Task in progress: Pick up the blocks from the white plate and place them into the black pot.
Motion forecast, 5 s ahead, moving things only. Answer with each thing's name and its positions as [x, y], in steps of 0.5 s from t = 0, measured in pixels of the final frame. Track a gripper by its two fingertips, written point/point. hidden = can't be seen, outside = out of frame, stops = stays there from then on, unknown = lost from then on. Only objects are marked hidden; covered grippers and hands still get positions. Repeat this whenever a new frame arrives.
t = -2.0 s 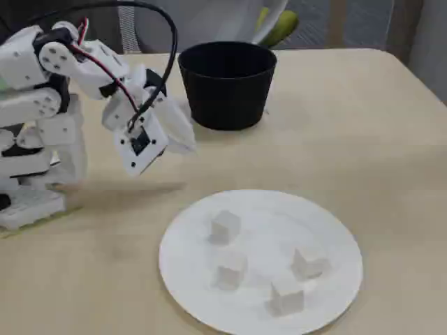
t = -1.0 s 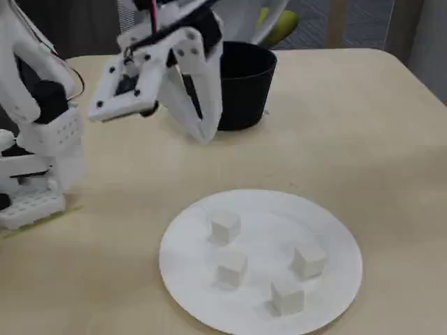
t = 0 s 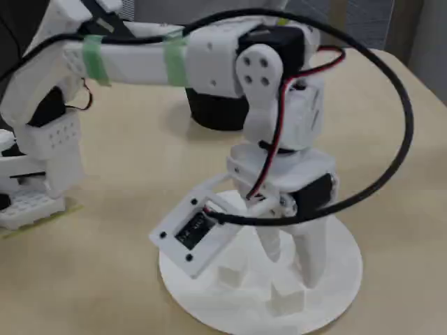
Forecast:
white cube block: [287, 297] [287, 296] [287, 295] [287, 294] [286, 138] [281, 15] [260, 28] [244, 38] hidden hidden hidden
gripper: [276, 264]/[304, 285] [277, 260]/[319, 293] [262, 281]/[294, 316] [276, 289]/[288, 302] [398, 143]/[417, 134] [252, 30]/[263, 22] [221, 37]/[228, 29] [241, 43]/[261, 23] [255, 54]/[255, 54] [227, 131]/[227, 131] [204, 218]/[204, 218]

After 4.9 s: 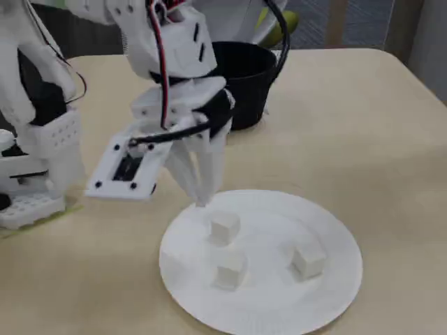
white cube block: [232, 269] [232, 269] [242, 272] [248, 273] [246, 240] [243, 160] [241, 80] [239, 31] hidden hidden hidden
gripper: [207, 203]/[207, 203] [212, 247]/[257, 257] [212, 258]/[263, 274] [215, 272]/[235, 279] [255, 254]/[273, 257] [305, 62]/[318, 50] [246, 24]/[252, 13] [243, 43]/[255, 22] [251, 49]/[252, 48] [311, 113]/[311, 113] [289, 188]/[289, 188]

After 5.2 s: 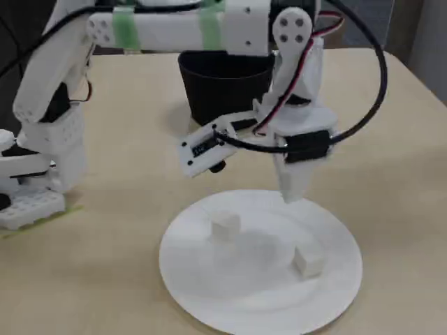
white cube block: [309, 261] [309, 261] [309, 261] [309, 261] [336, 246] [362, 231] [337, 112] [299, 45] [275, 62] [251, 78] hidden
gripper: [285, 199]/[285, 199] [286, 219]/[299, 243] [302, 236]/[333, 267] [303, 245]/[330, 273] [300, 254]/[322, 278] [319, 253]/[331, 263] [380, 104]/[399, 96] [248, 6]/outside [237, 37]/[245, 26] [231, 55]/[250, 29] [239, 54]/[240, 53]

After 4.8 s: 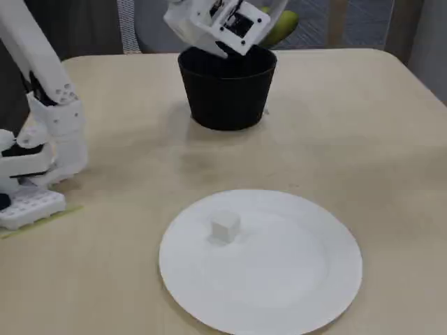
white cube block: [226, 227] [226, 227] [226, 227] [226, 227] [226, 227] [225, 226] [224, 226] [222, 225] [278, 164] hidden hidden
gripper: [228, 55]/[250, 26] [259, 74]/[259, 74] [230, 180]/[230, 180] [228, 188]/[255, 190] [204, 203]/[261, 216] [203, 214]/[263, 237] [198, 213]/[254, 238] [207, 219]/[221, 226] [252, 199]/[268, 201] [299, 23]/[311, 11] [229, 23]/[236, 11]

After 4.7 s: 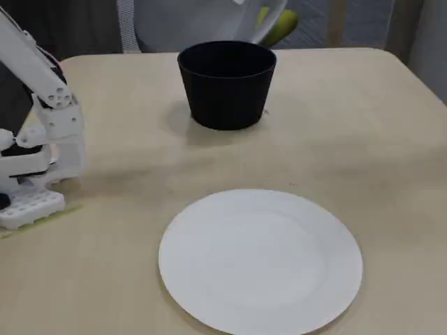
gripper: outside [224, 43]/[231, 32] [214, 54]/[231, 28] [239, 48]/[239, 48] [228, 55]/[228, 55] [194, 85]/[194, 85] [185, 129]/[185, 129] [177, 157]/[177, 157] [178, 159]/[184, 154] stops

